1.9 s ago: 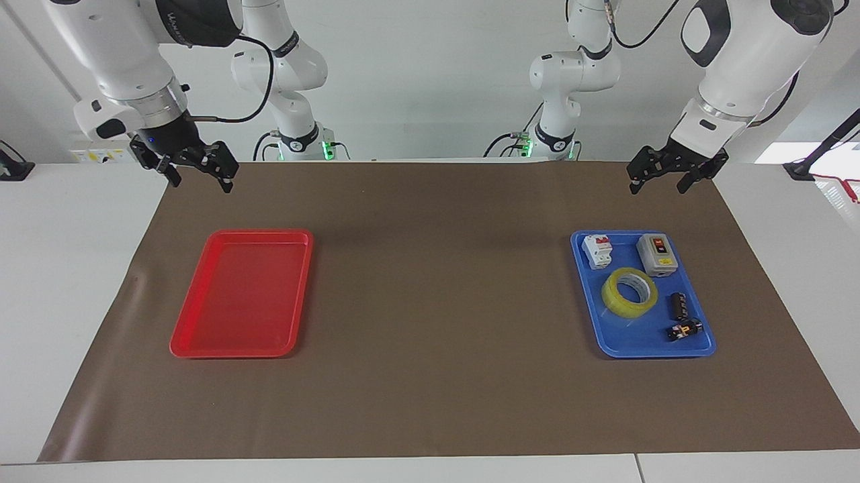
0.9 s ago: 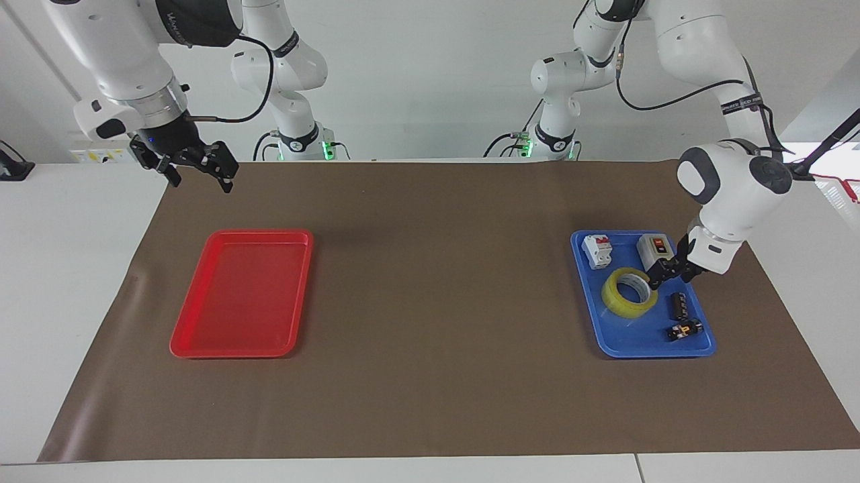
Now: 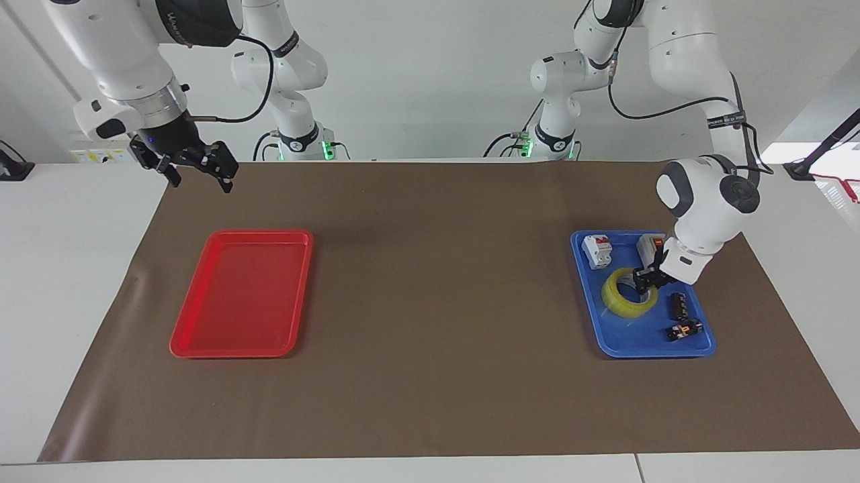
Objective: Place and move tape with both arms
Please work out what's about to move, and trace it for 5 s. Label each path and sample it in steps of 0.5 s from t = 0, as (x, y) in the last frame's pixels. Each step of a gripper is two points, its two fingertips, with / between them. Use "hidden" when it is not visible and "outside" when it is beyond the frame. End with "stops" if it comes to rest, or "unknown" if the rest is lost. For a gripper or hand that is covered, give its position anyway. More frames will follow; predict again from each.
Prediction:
yellow tape roll: (629, 293) (592, 283) (450, 280) (417, 296) (414, 293) stops
robot's left gripper: (641, 291)/(655, 288) (610, 279)/(619, 277) (458, 272)/(465, 268) (430, 287)/(437, 284) (426, 283)/(433, 280) (429, 286)/(458, 270) (561, 242)/(600, 228) (621, 186)/(665, 182) (638, 179)/(681, 175) stops
robot's right gripper: (178, 183)/(226, 188) (178, 183)/(226, 188) (178, 183)/(226, 188) (178, 183)/(226, 188) (178, 183)/(226, 188) (178, 183)/(226, 188) (238, 206)/(285, 202) (339, 256)/(379, 246) (374, 292)/(411, 282) (382, 306)/(412, 297) (389, 303)/(397, 301)

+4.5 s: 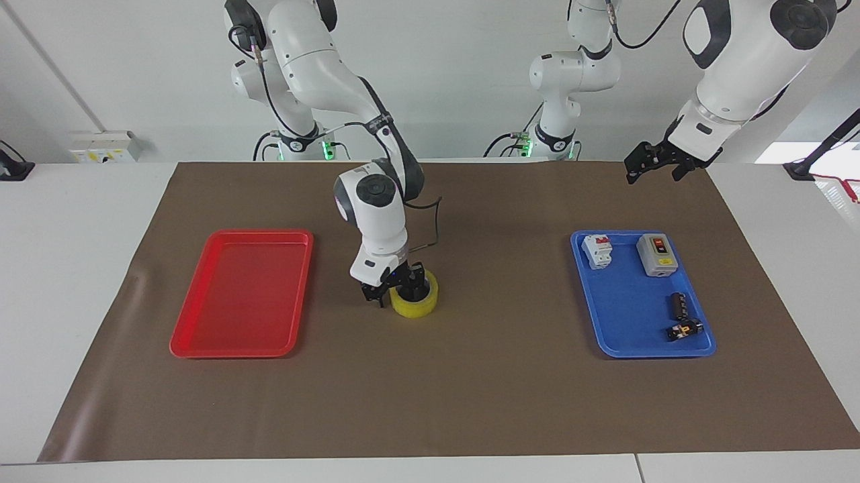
yellow tape roll: (414, 293) (409, 290) (326, 273) (260, 279) (245, 278) stops
robot's right gripper: (382, 306)/(411, 298) (388, 303)/(396, 301) (299, 286)/(309, 283) (224, 298)/(233, 294) (222, 293)/(231, 290) (225, 295)/(234, 291) (203, 293)/(234, 283) (164, 220)/(213, 221) (148, 173)/(197, 179) (156, 175)/(205, 181) (165, 171)/(214, 176)

